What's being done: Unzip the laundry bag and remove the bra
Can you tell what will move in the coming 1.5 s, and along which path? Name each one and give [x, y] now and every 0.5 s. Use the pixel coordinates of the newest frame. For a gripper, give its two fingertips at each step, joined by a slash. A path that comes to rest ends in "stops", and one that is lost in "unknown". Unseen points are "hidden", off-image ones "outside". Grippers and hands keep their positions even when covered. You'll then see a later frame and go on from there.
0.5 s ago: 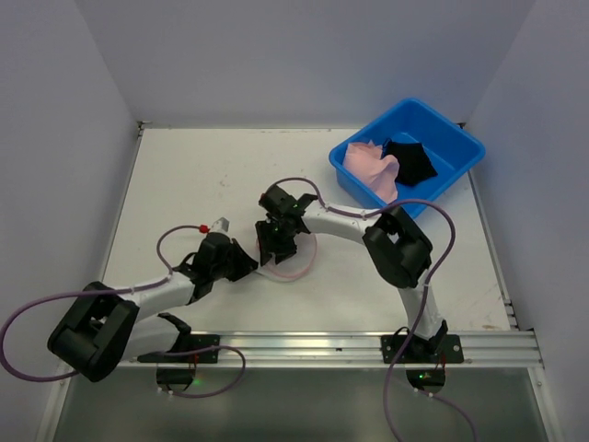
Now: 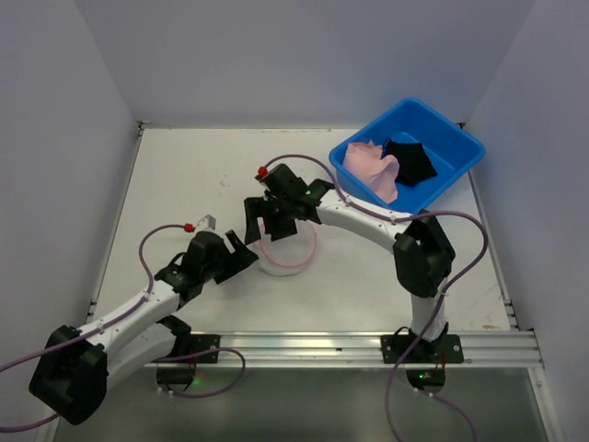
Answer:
robot's left gripper: [237, 267]/[256, 256] [205, 226]/[231, 211] [139, 186]/[175, 173] [97, 210]/[137, 193]
robot's right gripper: [247, 242]/[271, 239] [313, 178]/[342, 183] [460, 188]/[499, 199] [472, 227]/[514, 234]

